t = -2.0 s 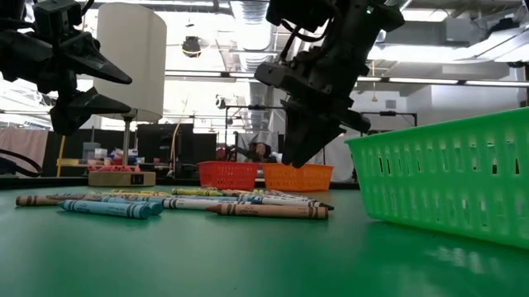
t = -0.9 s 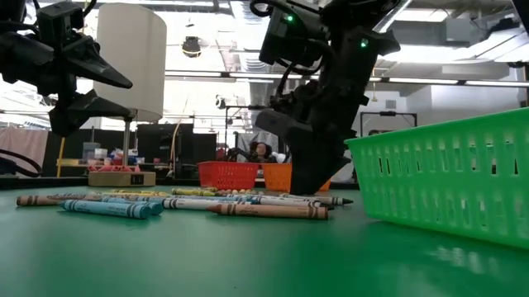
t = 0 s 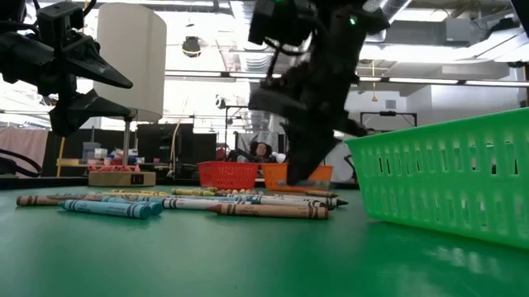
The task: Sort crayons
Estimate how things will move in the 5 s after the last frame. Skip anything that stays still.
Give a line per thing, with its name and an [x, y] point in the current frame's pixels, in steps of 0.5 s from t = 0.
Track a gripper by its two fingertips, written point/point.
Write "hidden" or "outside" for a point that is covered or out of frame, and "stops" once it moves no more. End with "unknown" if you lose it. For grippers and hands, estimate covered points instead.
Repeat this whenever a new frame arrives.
teal green crayon: [304, 183] [301, 130] [319, 50] hidden hidden hidden hidden [486, 220] stops
orange-brown crayon: [322, 194] [331, 194] stops
robot's left gripper: [131, 112]/[133, 88] [131, 112]/[134, 88] [132, 111]/[134, 88] [132, 112]/[135, 88] [132, 112]/[135, 89] [131, 115]/[134, 93] [131, 115]/[134, 93] [131, 115]/[134, 93] [131, 116]/[134, 92] [145, 85]/[147, 57] [145, 82]/[146, 53]
robot's right gripper: [296, 183]/[296, 183] [281, 130]/[281, 130] [305, 50]/[305, 50] [459, 35]/[459, 35] [473, 121]/[473, 121] [473, 166]/[473, 166] [480, 169]/[490, 172] [462, 97]/[468, 107] [336, 42]/[340, 48] [306, 39]/[305, 40] [317, 61]/[315, 60]

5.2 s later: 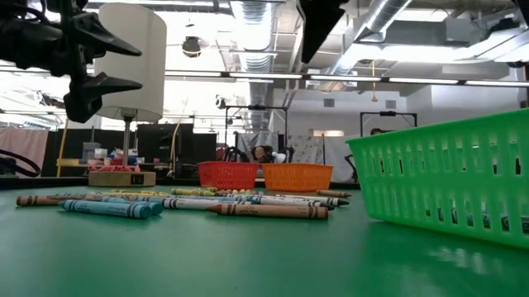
robot's left gripper: [143, 87]/[143, 58] [145, 82]/[146, 53] [146, 77]/[145, 47] [149, 77]/[149, 50] [151, 81]/[153, 55] [152, 76]/[153, 49] [153, 76]/[154, 49] [153, 75]/[155, 49] [154, 80]/[157, 57] [153, 89]/[157, 67] [149, 101]/[155, 80]
robot's right gripper: [307, 62]/[306, 61] [278, 6]/[276, 8] outside [333, 37]/[334, 42] [293, 88]/[294, 90] [292, 30]/[293, 34] [342, 55]/[342, 58] [361, 73]/[362, 77] [344, 129]/[347, 132] [332, 156]/[334, 157] [319, 175]/[331, 176]

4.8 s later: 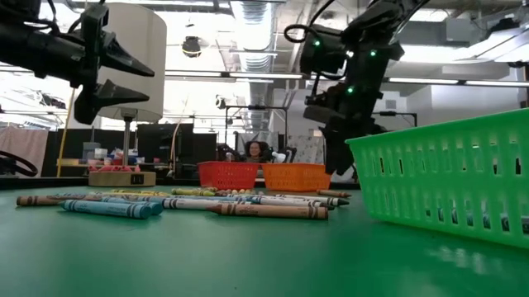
orange-brown crayon: [334, 194] [333, 194] [332, 194] [321, 188] [303, 170] [298, 138] [292, 131] [299, 152] [303, 158] [306, 160] hidden
robot's left gripper: [150, 98]/[156, 77] [150, 101]/[155, 79] [150, 101]/[155, 79] [149, 101]/[155, 79] [148, 106]/[154, 83] [144, 115]/[151, 94] stops
robot's right gripper: [326, 172]/[335, 173] [325, 199]/[337, 197] [337, 200]/[338, 200] [314, 190]/[314, 190] [301, 171]/[301, 171] [285, 127]/[285, 127] [289, 123]/[289, 123] [295, 150]/[295, 150] [301, 152]/[301, 152] [302, 161]/[302, 161] [301, 165]/[302, 165]

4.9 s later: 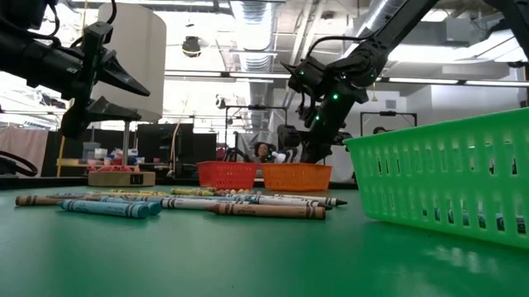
robot's left gripper: [142, 118]/[151, 97] [142, 118]/[150, 97] [142, 117]/[150, 97] [139, 124]/[147, 104] [139, 124]/[147, 104] [138, 126]/[144, 105] [137, 126]/[144, 106] [138, 126]/[145, 105] [137, 127]/[145, 106] [135, 131]/[143, 111] [135, 131]/[143, 110]
robot's right gripper: [302, 165]/[302, 165] [293, 159]/[298, 160] [256, 121]/[260, 123] [261, 151]/[265, 151] [308, 185]/[311, 183] [305, 148]/[305, 148] [337, 108]/[336, 112] [316, 159]/[318, 162] [306, 176]/[308, 178] [300, 203]/[302, 203] [305, 202]/[305, 202]

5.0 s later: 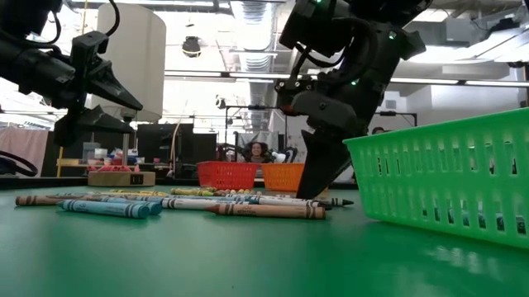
dark crayon with grey wrapper: [321, 201] [267, 137] [253, 122] [240, 106] [230, 133] [222, 146] hidden hidden hidden hidden hidden
robot's left gripper: [135, 131]/[143, 110] [144, 111]/[149, 87] [150, 97]/[152, 72] [150, 97]/[152, 73] [150, 98]/[153, 74] [150, 98]/[153, 74] [150, 98]/[153, 74] [147, 105]/[151, 81] [149, 104]/[154, 80] [147, 105]/[155, 82] [145, 106]/[154, 85]
robot's right gripper: [305, 202]/[305, 202] [259, 135]/[259, 135] [233, 85]/[233, 85] [236, 97]/[236, 97] [225, 127]/[225, 127] [218, 146]/[218, 146] [225, 154]/[225, 154] [233, 66]/[233, 66] [373, 25]/[373, 25] outside outside

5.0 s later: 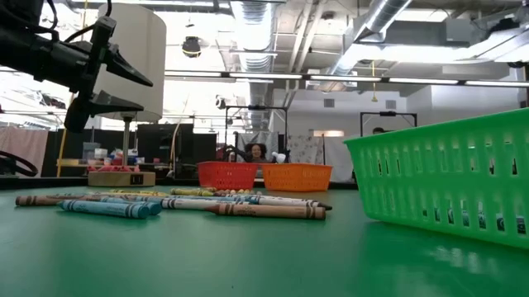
robot's left gripper: [145, 106]/[154, 85] [144, 110]/[153, 90] [143, 112]/[152, 91] [143, 112]/[152, 92] [143, 112]/[152, 92] [143, 112]/[152, 92] [142, 115]/[152, 95] [141, 118]/[151, 99] stops
robot's right gripper: outside outside outside outside [509, 55]/[518, 55] [289, 69]/[295, 70] [250, 130]/[256, 130] [204, 166]/[210, 168] [202, 174]/[208, 176] [196, 176]/[196, 173] [217, 167]/[219, 165]

